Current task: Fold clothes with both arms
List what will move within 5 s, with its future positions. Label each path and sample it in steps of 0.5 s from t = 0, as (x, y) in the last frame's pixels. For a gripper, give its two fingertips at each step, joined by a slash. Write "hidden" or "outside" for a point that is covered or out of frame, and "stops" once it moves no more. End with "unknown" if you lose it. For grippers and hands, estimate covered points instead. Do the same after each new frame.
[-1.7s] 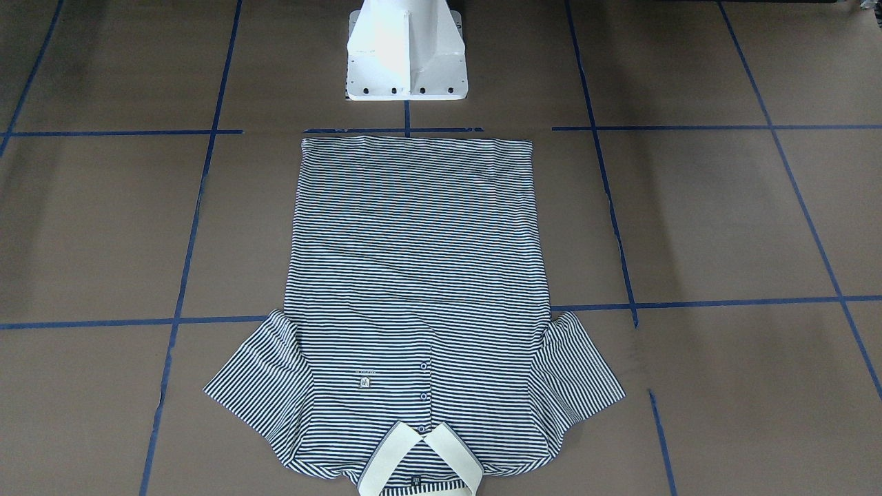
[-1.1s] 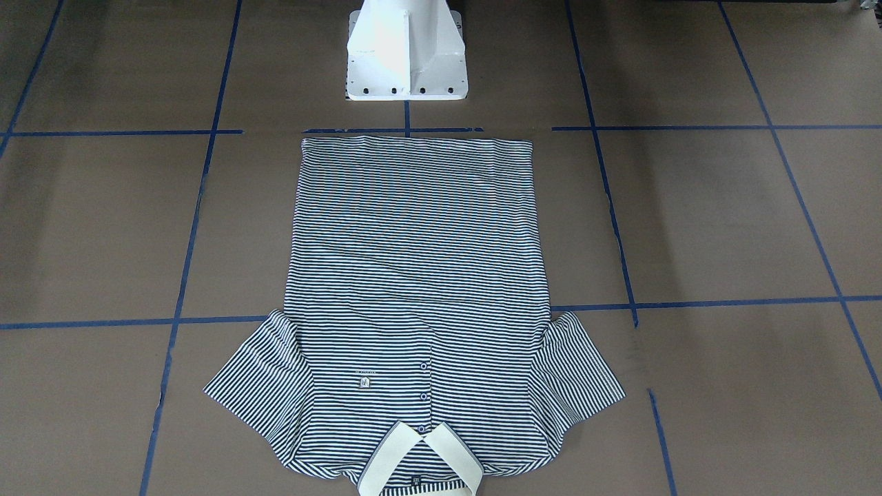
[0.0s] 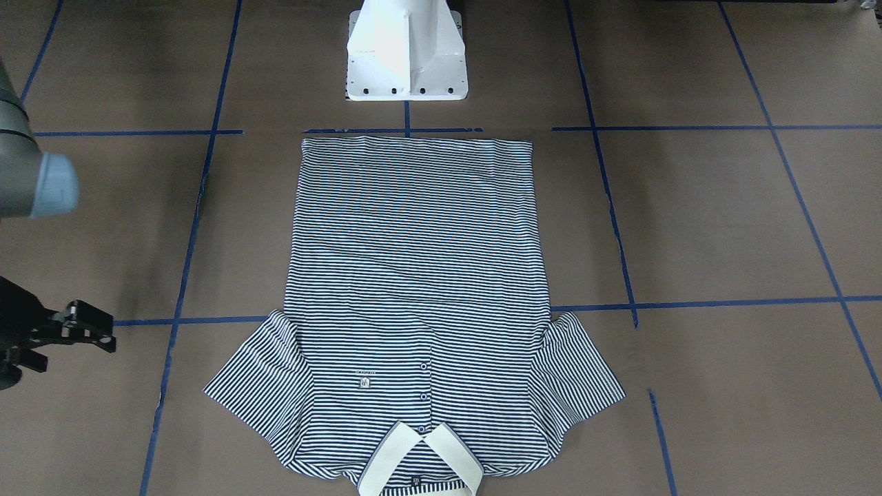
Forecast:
robot's left gripper: outside outside/(866, 261) outside/(841, 276) outside/(836, 275) outside/(836, 275) outside/(836, 275) outside/(836, 275) outside/(836, 277) outside/(836, 279) (839, 319)/(777, 307) (685, 342)/(633, 344)
robot's right gripper: (103, 345)/(39, 364) (239, 374)/(182, 382) (250, 388)/(195, 393) (242, 399)/(194, 404) (233, 404)/(210, 406) (234, 399)/(234, 399) (317, 374)/(317, 374) (354, 379)/(354, 379) (368, 397)/(368, 397) (385, 390)/(350, 395) (357, 340)/(297, 346)

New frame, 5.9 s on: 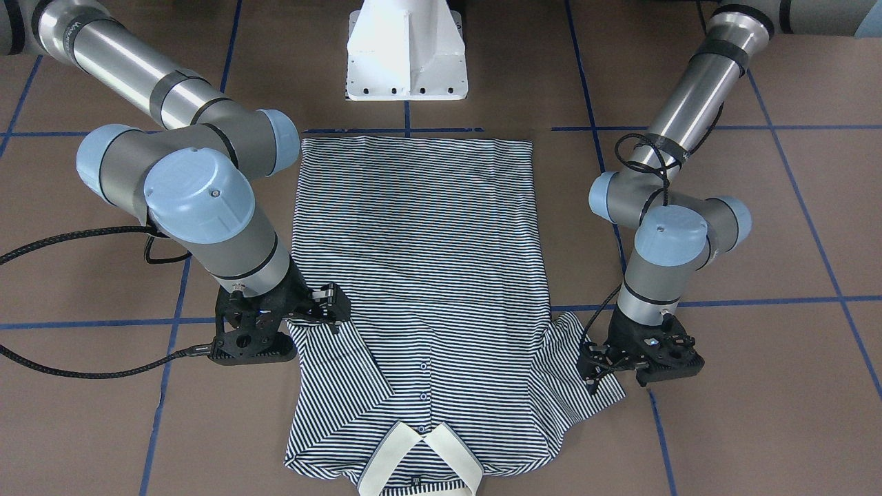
robot's left gripper: (638, 385)/(591, 391) (634, 388)/(594, 394) (620, 392)/(594, 395) (595, 394)/(593, 395) (520, 380)/(518, 381) (466, 368)/(465, 369) (493, 378)/(458, 388) (547, 389)/(496, 402) (539, 360)/(491, 370) (534, 347)/(489, 356) (528, 347)/(490, 355)
robot's right gripper: (335, 329)/(275, 333) (335, 329)/(274, 333) (331, 330)/(271, 334) (326, 331)/(266, 335) (318, 332)/(260, 337) stops

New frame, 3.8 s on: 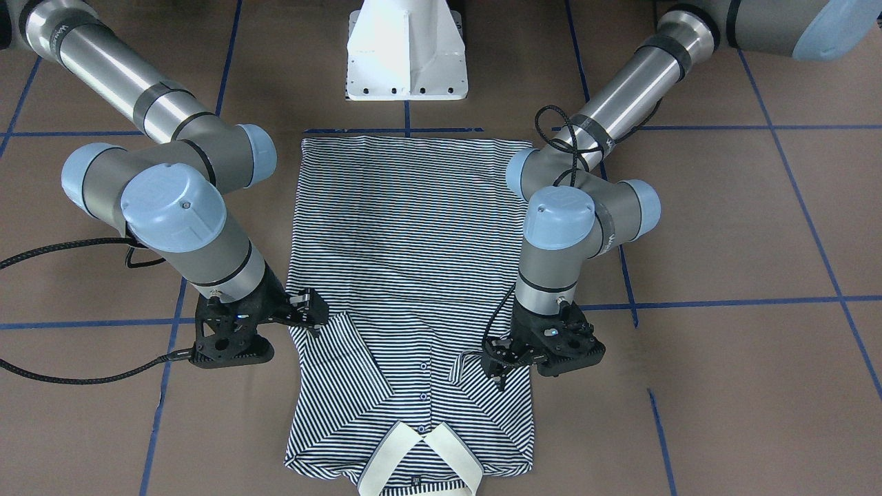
robot's left gripper: (550, 375)/(500, 387) (533, 349)/(487, 358) (532, 347)/(491, 356) (517, 348)/(496, 352) (520, 336)/(489, 343) (521, 330)/(483, 337) (558, 270)/(508, 270) (584, 228)/(534, 224) (587, 221)/(537, 217) stops
robot's right gripper: (316, 333)/(258, 339) (316, 333)/(258, 339) (316, 332)/(258, 339) (315, 333)/(257, 339) (314, 333)/(256, 339) (309, 334)/(252, 340) (301, 299)/(246, 305) (313, 189)/(268, 189) (326, 146)/(284, 143) stops

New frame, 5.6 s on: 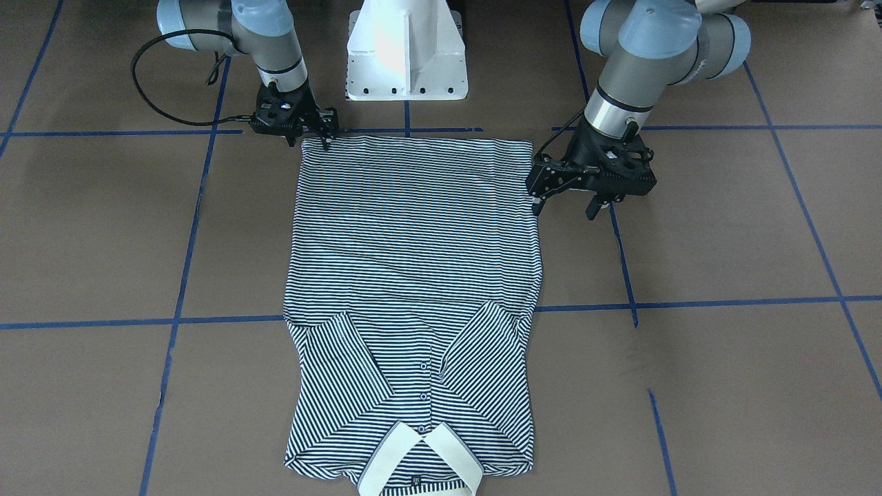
robot's left gripper: (586, 218)/(536, 214) (586, 218)/(536, 214) (586, 218)/(536, 214) (586, 217)/(537, 214) (564, 162)/(525, 171) (540, 131)/(506, 144) (536, 133)/(505, 145) (538, 137)/(508, 149) (542, 139)/(513, 152) (538, 143)/(517, 153) (530, 147)/(523, 150)
robot's right gripper: (327, 148)/(295, 145) (327, 151)/(300, 148) (320, 151)/(307, 150) (315, 150)/(315, 150) stops

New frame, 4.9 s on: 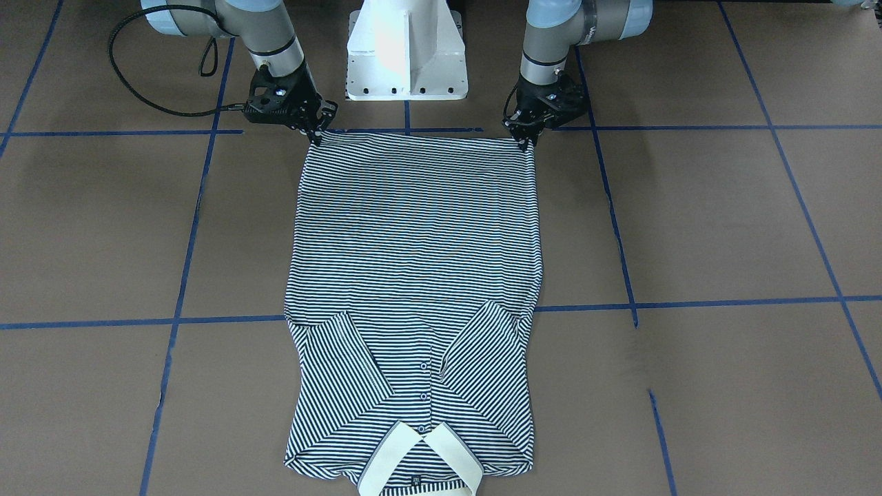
striped polo shirt with white collar: (413, 311) (414, 306) (415, 299) (416, 261) (416, 229) (419, 254) (421, 278) (423, 302) stops
robot's left gripper: (531, 146)/(522, 151) (522, 143)/(521, 143) (522, 121)/(520, 121) (516, 61)/(515, 61) (513, 58)/(511, 59) (525, 113)/(523, 113) (549, 199)/(547, 200) (557, 279)/(556, 279) (570, 316)/(569, 317) (569, 319)/(568, 320) (557, 316)/(556, 317)
robot's right gripper: (319, 143)/(317, 143) (318, 144)/(317, 144) (312, 126)/(311, 126) (307, 73)/(305, 73) (303, 88)/(303, 89) (304, 162)/(303, 162) (291, 255)/(289, 255) (309, 338)/(307, 338) (303, 377)/(301, 377) (298, 382)/(297, 382) (309, 377)/(308, 377)

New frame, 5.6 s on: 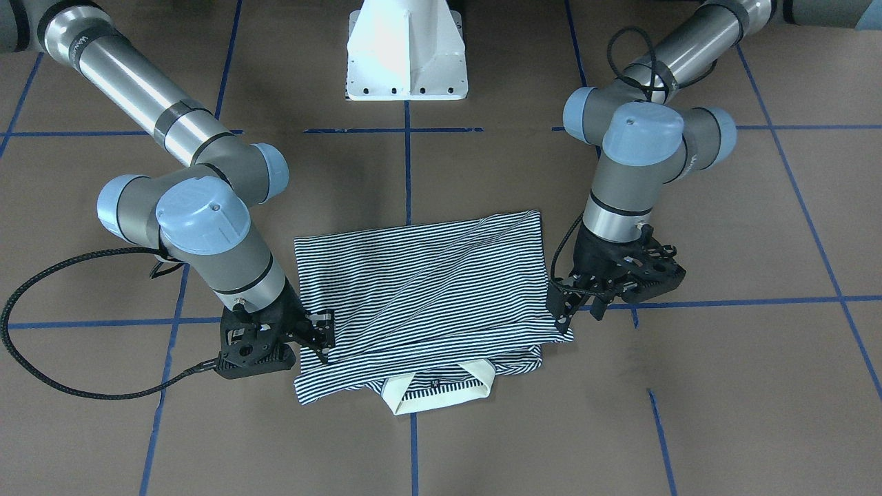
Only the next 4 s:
striped polo shirt with white collar: (423, 306) (423, 306) (423, 306) (423, 306) (419, 300) (407, 286) (389, 263) (364, 230) (339, 196)
robot's left gripper: (591, 320)/(562, 330) (624, 305)/(575, 319) (620, 285)/(570, 298) (619, 281)/(568, 294) (619, 281)/(568, 293) (618, 280)/(567, 292) (607, 271)/(555, 280) (585, 254)/(533, 260) (542, 214)/(495, 219)
robot's right gripper: (322, 361)/(294, 366) (321, 297)/(271, 303) (322, 261)/(276, 265) (326, 252)/(287, 255) (320, 251)/(300, 253) (309, 236)/(308, 236) (283, 161)/(282, 161) (262, 93)/(261, 93) (287, 83)/(263, 85)

